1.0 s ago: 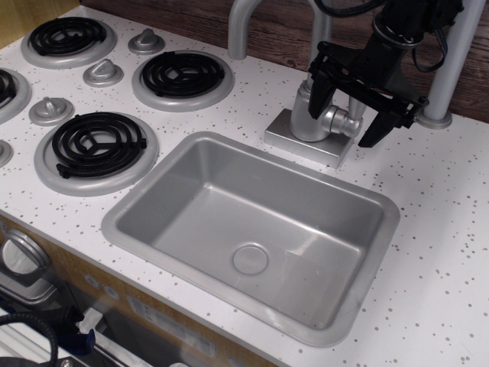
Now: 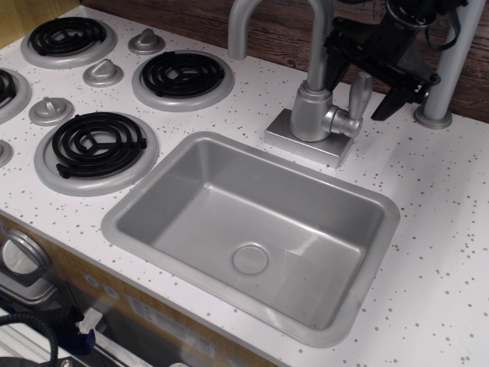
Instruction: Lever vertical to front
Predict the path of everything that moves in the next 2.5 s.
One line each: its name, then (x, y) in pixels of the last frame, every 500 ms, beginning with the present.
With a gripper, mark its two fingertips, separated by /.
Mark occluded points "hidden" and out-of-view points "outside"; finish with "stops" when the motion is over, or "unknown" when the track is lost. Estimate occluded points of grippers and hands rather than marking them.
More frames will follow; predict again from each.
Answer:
silver faucet lever: (357, 104) (357, 104) (355, 106) (347, 124) (342, 135) (342, 138)
black robot gripper: (328, 91)/(376, 119) (339, 92)/(379, 118) (340, 96)/(366, 112) (324, 128)/(349, 143) (312, 147)/(342, 164) (296, 153)/(340, 178)

